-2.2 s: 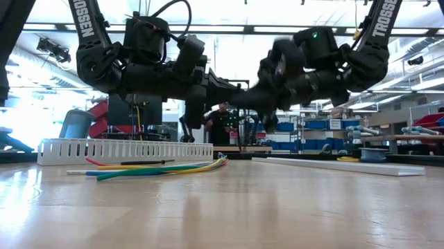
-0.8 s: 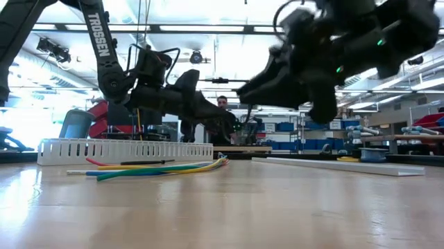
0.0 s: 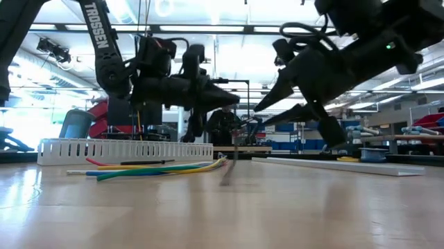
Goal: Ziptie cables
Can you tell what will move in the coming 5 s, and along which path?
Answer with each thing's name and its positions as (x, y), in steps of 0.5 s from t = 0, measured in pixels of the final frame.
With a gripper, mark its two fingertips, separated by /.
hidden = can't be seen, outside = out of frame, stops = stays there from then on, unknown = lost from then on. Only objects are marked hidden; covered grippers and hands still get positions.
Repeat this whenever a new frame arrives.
black zip tie: (234, 145) (241, 144) (249, 143) (259, 138) (273, 135) (280, 118) (278, 106) (273, 104) (270, 97) (268, 88) (267, 84)
robot's left gripper: (239, 98)/(239, 98) (249, 87)/(249, 87) (250, 91)/(250, 91) (251, 86)/(251, 86) (254, 84)/(254, 84) (254, 84)/(254, 84) (254, 81)/(254, 80) (252, 83)/(252, 83) (252, 82)/(252, 82) (260, 75)/(260, 75) (266, 62)/(266, 62)
robot's right gripper: (261, 122)/(255, 110) (253, 111)/(248, 99) (250, 107)/(245, 95) (252, 119)/(246, 107) (254, 117)/(248, 104) (258, 115)/(252, 101) (265, 110)/(258, 96) (268, 107)/(262, 95) (257, 97)/(257, 96) (257, 87)/(257, 87) (258, 66)/(258, 66)

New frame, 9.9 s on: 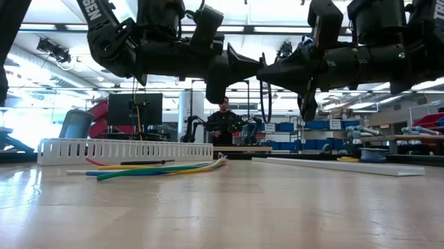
black zip tie: (265, 88) (265, 88) (266, 87) (265, 87) (265, 88) (264, 88) (264, 89) (255, 93) (243, 98) (246, 99) (244, 103)
robot's left gripper: (266, 67)/(266, 67) (265, 61)/(265, 61) (265, 69)/(265, 69) (264, 69)/(264, 69) (265, 66)/(265, 66) (266, 67)/(266, 67) (266, 71)/(266, 71) (265, 75)/(265, 75) (248, 80)/(248, 80) (253, 79)/(253, 79) (253, 82)/(253, 82)
robot's right gripper: (258, 73)/(258, 73) (260, 75)/(260, 75) (258, 68)/(258, 68) (260, 73)/(260, 73) (258, 74)/(258, 74) (256, 68)/(256, 68) (255, 70)/(255, 70) (257, 66)/(256, 75) (261, 62)/(258, 73) (244, 63)/(242, 74) (243, 63)/(243, 64)

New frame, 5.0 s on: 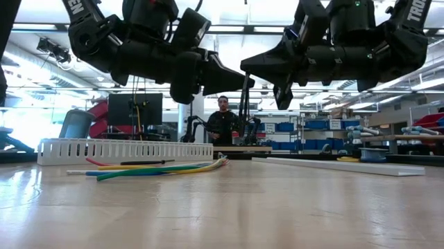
black zip tie: (244, 103) (245, 105) (242, 110) (206, 124) (162, 140) (149, 153) (158, 156) (163, 163) stops
robot's left gripper: (253, 82)/(253, 82) (252, 83)/(252, 83) (250, 92)/(250, 92) (229, 109)/(229, 109) (166, 131)/(166, 131) (157, 157)/(157, 157) (170, 143)/(169, 144) (179, 137)/(179, 138) (222, 98)/(223, 97) (240, 53)/(242, 50) (241, 49)/(243, 46)
robot's right gripper: (243, 63)/(243, 64) (240, 72)/(240, 72) (241, 75)/(241, 75) (248, 64)/(245, 72) (264, 103)/(259, 114) (269, 99)/(263, 110) (271, 98)/(265, 110) (272, 99)/(266, 110) (269, 99)/(264, 110) (268, 96)/(263, 107) (259, 88)/(255, 99)

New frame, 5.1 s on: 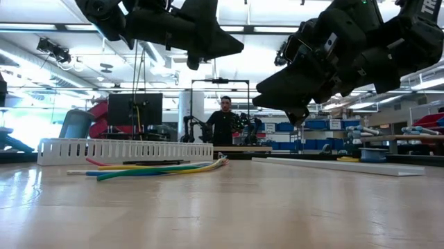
black zip tie: (163, 163) (163, 163) (163, 163) (163, 163) (163, 163) (163, 163) (163, 163) (165, 163) (169, 163) (173, 163) (181, 163)
multicolored cable bundle: (160, 167) (160, 167) (160, 167) (160, 167) (160, 167) (160, 167) (160, 167) (173, 165) (206, 161) (239, 156) (295, 149)
robot's left gripper: (241, 49)/(243, 46) (241, 49)/(243, 46) (241, 47)/(243, 44) (215, 102)/(217, 101) (185, 98)/(186, 98) (174, 111)/(175, 111) (173, 113)/(174, 113) (173, 113)/(174, 113) (167, 121)/(167, 121) (167, 121)/(167, 121) (155, 143)/(154, 144)
robot's right gripper: (259, 88)/(255, 99) (259, 88)/(255, 99) (259, 88)/(255, 99) (260, 127)/(262, 131) (246, 128)/(246, 129) (230, 139)/(230, 139) (218, 151)/(224, 152) (217, 159)/(225, 160) (231, 162)/(231, 162) (278, 124)/(278, 124) (330, 119)/(330, 119)

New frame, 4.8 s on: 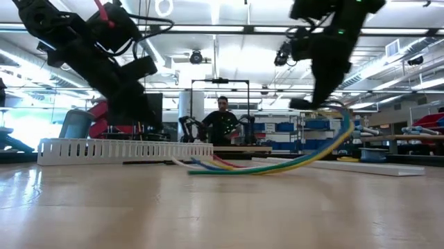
black zip tie: (151, 163) (151, 163) (164, 158) (194, 124) (211, 122) (216, 125) (218, 127) (207, 126) (207, 126) (208, 128) (210, 130)
multicolored cable bundle: (288, 147) (305, 154) (298, 152) (256, 156) (228, 158) (221, 158) (221, 158) (223, 156) (219, 155) stops
robot's left gripper: (162, 128)/(162, 128) (151, 153)/(151, 155) (152, 160)/(152, 161) (198, 115)/(198, 115) (201, 118)/(201, 118) (211, 116)/(212, 114) (211, 115)/(213, 111) (189, 112)/(191, 107) (193, 111)/(196, 103) (191, 118)/(196, 105) (194, 109)/(198, 95)
robot's right gripper: (313, 107)/(313, 107) (320, 128)/(320, 128) (291, 123)/(291, 123) (248, 141)/(248, 141) (216, 124)/(216, 124) (214, 120)/(214, 120) (215, 122)/(215, 122) (213, 120)/(213, 120) stops

